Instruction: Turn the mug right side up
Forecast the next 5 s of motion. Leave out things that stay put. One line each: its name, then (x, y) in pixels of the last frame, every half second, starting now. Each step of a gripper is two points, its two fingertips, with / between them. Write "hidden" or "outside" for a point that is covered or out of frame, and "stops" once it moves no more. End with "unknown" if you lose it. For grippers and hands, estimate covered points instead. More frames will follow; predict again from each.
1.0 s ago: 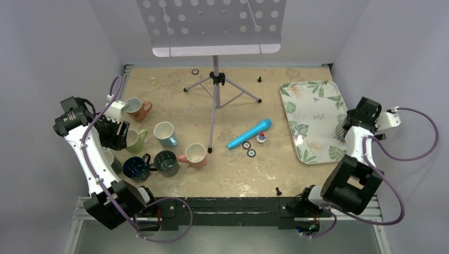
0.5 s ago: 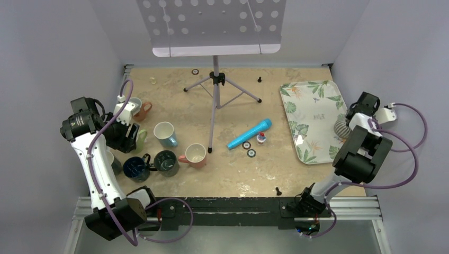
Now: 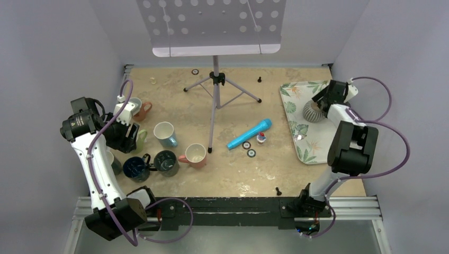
grey striped ribbed mug: (314, 111) (314, 112) (312, 114) (303, 112) (298, 102) (279, 115) (212, 133) (204, 128) (206, 124) hidden hidden
robot's left gripper: (122, 140)/(136, 147) (122, 140)/(136, 147) (124, 140)/(138, 148) (123, 140)/(138, 147) (136, 130)/(151, 141) (176, 125)/(181, 141) (197, 120)/(196, 138) (198, 126)/(197, 132) (206, 136)/(206, 137) (219, 177)/(219, 177) (222, 183)/(222, 183)
robot's right gripper: (319, 101)/(329, 112) (329, 99)/(339, 115) (323, 107)/(327, 117) (322, 110)/(323, 112) (303, 78)/(305, 79) (280, 86)/(282, 85) (203, 106)/(204, 104) (201, 87)/(202, 85) (205, 96)/(215, 88) (274, 100)/(291, 103) (290, 98)/(307, 104)

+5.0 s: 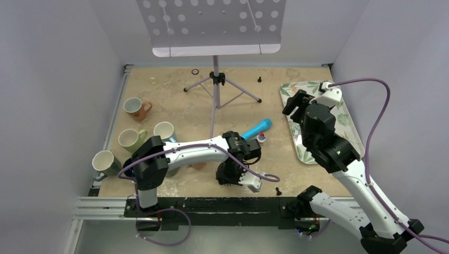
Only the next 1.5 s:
robot's left gripper: (222, 183)/(222, 184) (225, 181)/(221, 190) (216, 121)/(217, 145) (128, 108)/(153, 115)

